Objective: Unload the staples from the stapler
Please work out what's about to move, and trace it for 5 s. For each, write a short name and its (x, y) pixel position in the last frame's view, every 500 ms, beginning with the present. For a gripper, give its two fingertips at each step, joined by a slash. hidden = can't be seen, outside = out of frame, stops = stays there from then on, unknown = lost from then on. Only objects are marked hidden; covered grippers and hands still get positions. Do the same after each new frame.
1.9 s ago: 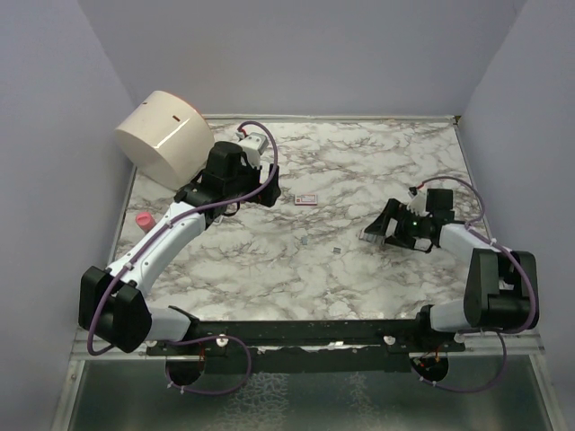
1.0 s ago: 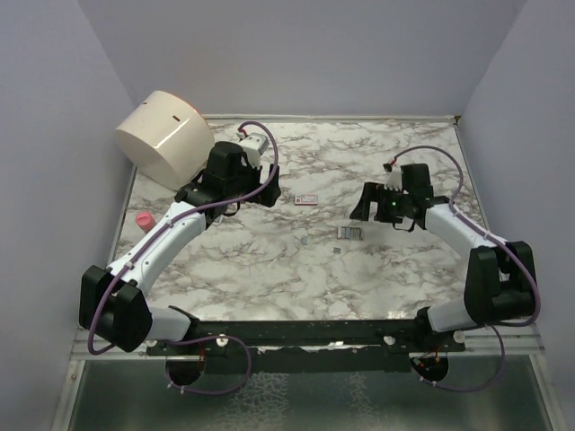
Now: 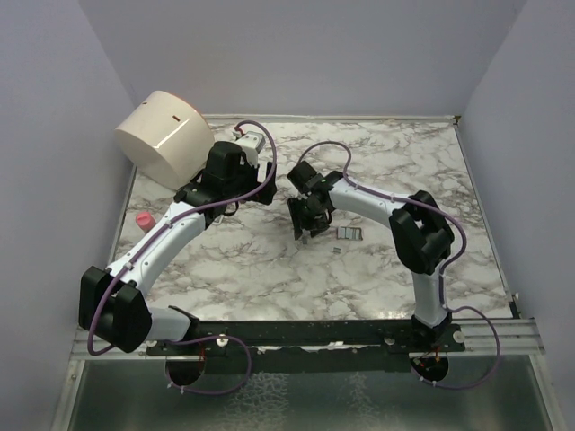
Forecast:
short silver staple strip: (304, 241) (304, 241) (304, 241) (305, 240) (329, 235) (356, 232) stops
robot's right gripper: (296, 238)/(311, 236) (302, 244)/(312, 242) (302, 241)/(309, 240) (304, 239)/(308, 239) (334, 231)/(338, 230) (355, 229)/(358, 229) stops

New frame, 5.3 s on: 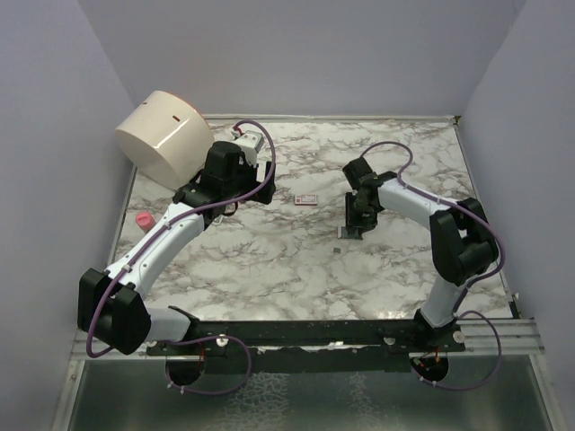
robot's left gripper: (246, 179)/(275, 188) (246, 179)/(275, 188) (246, 179)/(275, 188) (248, 181)/(277, 190) (255, 187)/(282, 197) (255, 188)/(282, 198) (255, 188)/(282, 198) (271, 206)/(293, 211) (317, 260)/(328, 258) (321, 253)/(329, 250) (324, 253)/(327, 252)
robot's right gripper: (350, 231)/(360, 232) (351, 227)/(360, 228) (355, 232)/(370, 234) (339, 231)/(353, 230) (329, 243)/(342, 240) (328, 248)/(340, 245) (315, 254)/(327, 252) (347, 231)/(359, 232) (364, 223)/(376, 224) stops

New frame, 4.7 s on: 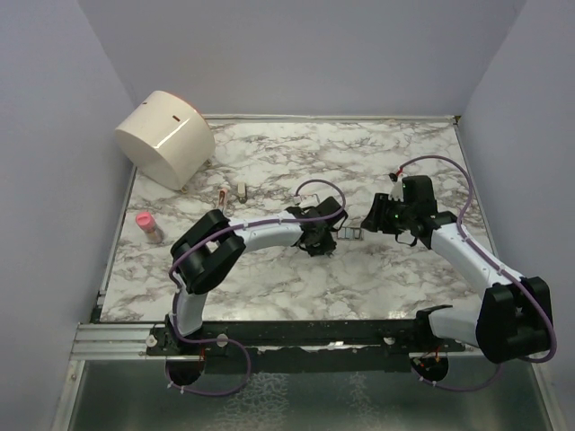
short silver staple strip: (329, 254) (329, 254) (328, 255) (327, 256) (323, 222) (333, 215) stops
robot's left gripper: (324, 252)/(330, 250) (324, 253)/(327, 252) (324, 254)/(325, 253) (324, 252)/(324, 252) (321, 218)/(321, 217) (333, 210)/(333, 210) (334, 211)/(334, 211) stops
robot's right gripper: (363, 224)/(375, 226) (362, 223)/(374, 224) (362, 223)/(374, 224) (357, 225)/(369, 225) (340, 234)/(346, 234) (338, 223)/(335, 225) (336, 220)/(332, 223) stops

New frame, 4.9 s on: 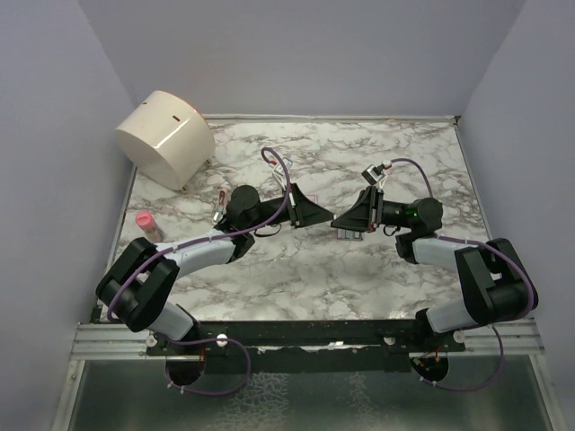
short silver staple strip: (334, 218) (334, 218) (333, 225) (354, 227) (355, 232) (354, 233) (355, 234) (355, 234) (356, 234) hidden hidden
robot's left gripper: (335, 214)/(335, 214) (334, 215)/(335, 215) (300, 199)/(307, 198) (265, 170)/(278, 172) (261, 185)/(275, 189) (260, 185)/(276, 191) (260, 186)/(276, 192) (260, 186)/(276, 192) (260, 186)/(277, 193) (258, 186)/(279, 195) (254, 185)/(283, 196)
robot's right gripper: (332, 222)/(331, 223) (332, 222)/(331, 223) (334, 225)/(333, 225) (353, 225)/(357, 226) (354, 233)/(359, 233) (350, 232)/(355, 232) (352, 236)/(357, 236) (351, 235)/(357, 235) (350, 234)/(358, 235) (349, 240)/(360, 242) (350, 238)/(359, 239)

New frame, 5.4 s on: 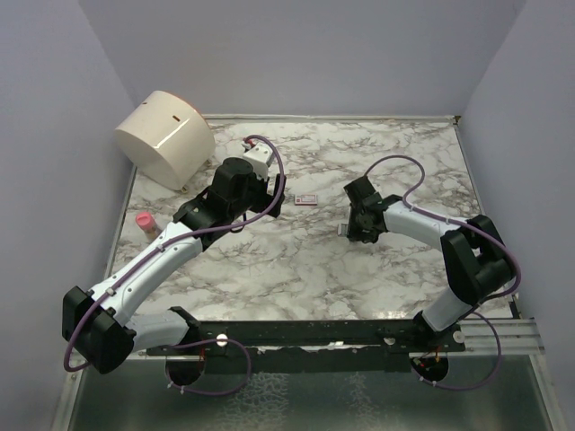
robot's right gripper: (351, 237)/(358, 238) (350, 236)/(357, 237) (352, 238)/(356, 238) (350, 222)/(354, 222) (349, 223)/(353, 223) (351, 227)/(355, 227) stops

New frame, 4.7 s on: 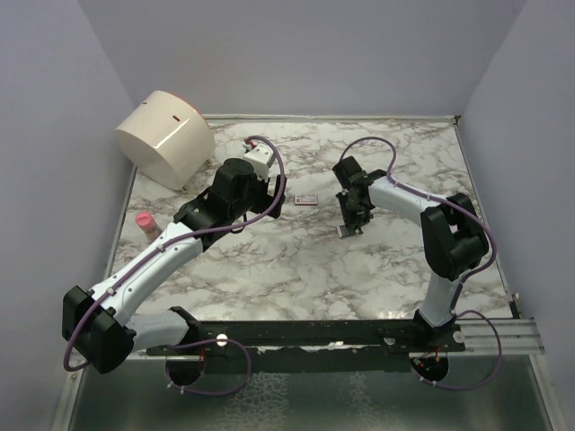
red and white staple box sleeve: (305, 199) (305, 199) (305, 199) (305, 199) (305, 199) (304, 202) (295, 217) stops
robot's left gripper: (255, 186)/(284, 197) (255, 186)/(284, 198) (257, 193)/(284, 203) (279, 196)/(303, 199) (264, 184)/(289, 186) (258, 192)/(283, 196) (257, 193)/(282, 197) (267, 207)/(290, 210) (269, 212)/(292, 214) stops
robot's right gripper: (350, 228)/(357, 227) (347, 219)/(356, 218) (326, 216)/(340, 197) (330, 210)/(340, 185) (307, 185)/(318, 183) (299, 195)/(307, 193) (294, 212)/(303, 210) (337, 211)/(340, 189) (349, 228)/(348, 206) (351, 237)/(348, 218) (350, 239)/(348, 223)

